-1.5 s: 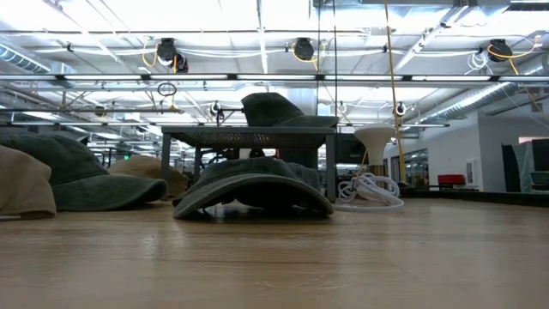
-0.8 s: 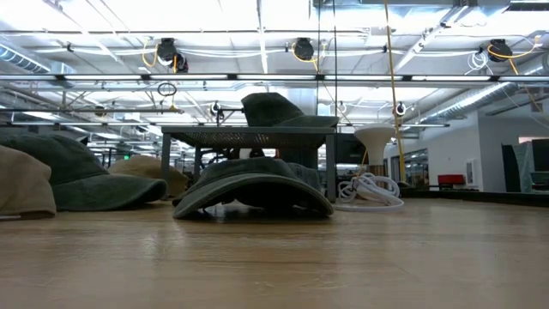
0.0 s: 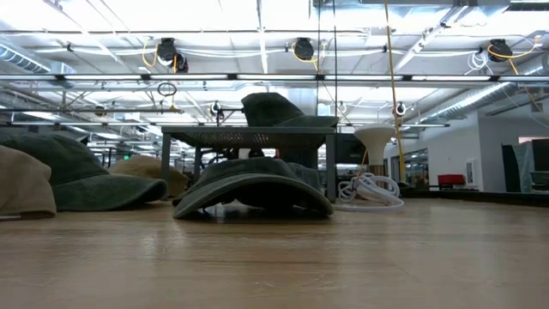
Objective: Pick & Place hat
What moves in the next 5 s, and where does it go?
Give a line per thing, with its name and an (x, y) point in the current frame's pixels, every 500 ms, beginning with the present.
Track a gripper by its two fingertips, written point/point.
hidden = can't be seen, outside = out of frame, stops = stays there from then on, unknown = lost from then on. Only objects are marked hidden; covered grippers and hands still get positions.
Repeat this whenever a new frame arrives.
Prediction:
tan baseball cap: hidden hidden hidden hidden hidden hidden hidden (212, 15) (205, 43) (184, 64) (202, 64)
robot's left gripper: outside outside outside outside outside outside outside outside outside (192, 15)/(192, 15) (204, 19)/(204, 19)

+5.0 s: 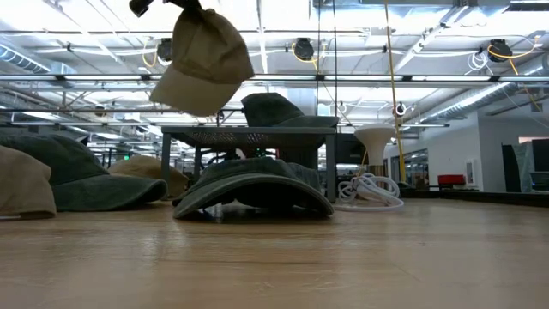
tan baseball cap: (203, 64) (205, 86) (208, 101) (210, 105) (212, 110) (211, 112) (180, 130) (151, 142) (129, 146) stops
robot's left gripper: (205, 18)/(205, 18) (201, 47)/(201, 47) (224, 75)/(224, 75) (235, 75)/(235, 75) (237, 87)/(235, 88) (237, 86)/(230, 91) (244, 77)/(235, 84) (228, 72)/(228, 77) (192, 90)/(201, 89) (161, 79)/(169, 78) (124, 68)/(144, 68)

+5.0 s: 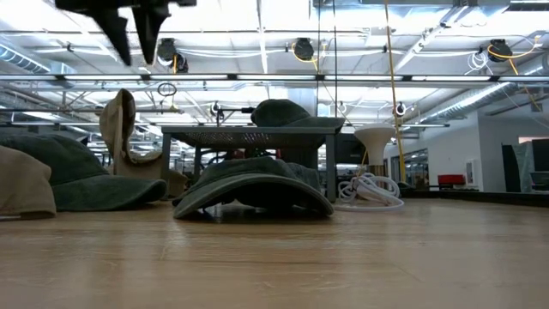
tan baseball cap: (129, 146) (128, 146) (127, 148) (128, 150) (136, 137) (161, 103) (186, 69) (206, 80) (217, 97) (222, 102) (222, 102)
robot's left gripper: (124, 68)/(144, 68) (81, 109)/(117, 113) (94, 131)/(128, 134) (104, 146)/(116, 147) (98, 119)/(99, 119) (127, 80)/(128, 80) (168, 46)/(169, 47) (190, 62)/(191, 63) (202, 81)/(203, 83) (206, 90)/(207, 94) (206, 84)/(208, 90)

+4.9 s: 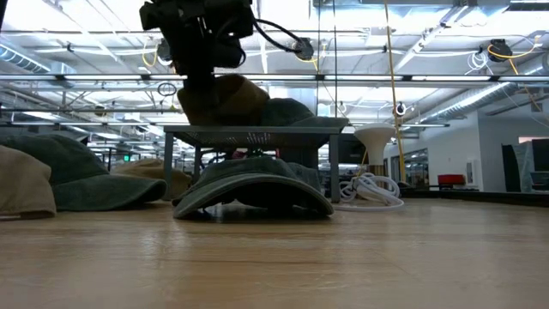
tan baseball cap: (223, 101) (220, 103) (219, 102) (220, 107) (224, 108) (230, 109) (236, 110) (238, 111) (238, 111) (228, 113) (226, 114)
robot's left gripper: (207, 87)/(208, 92) (205, 80)/(208, 93) (202, 75)/(208, 91) (203, 93)/(209, 106) (199, 106)/(205, 115) (197, 104)/(205, 113) (185, 90)/(193, 94) (220, 74)/(223, 73) (246, 73)/(251, 77) (232, 86)/(237, 96) (229, 88)/(236, 97)

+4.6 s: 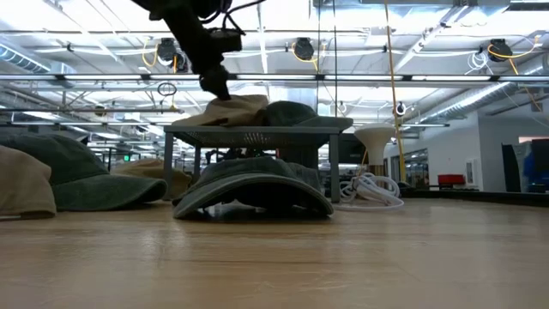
dark green baseball cap: (253, 187) (253, 187) (253, 187) (253, 187) (253, 187) (253, 187) (253, 187) (255, 188) (262, 190) (262, 190) (298, 166)
robot's left gripper: (226, 90)/(231, 101) (232, 89)/(239, 97) (224, 75)/(235, 78) (198, 73)/(207, 61) (155, 44)/(155, 6) (114, 14)/outside (105, 8)/outside (104, 7)/outside outside stops
robot's right gripper: outside outside outside outside outside (248, 36)/(259, 52) (245, 130)/(258, 135) (258, 182)/(269, 180) (268, 211)/(279, 207) (274, 216)/(275, 215) (289, 110)/(289, 110)

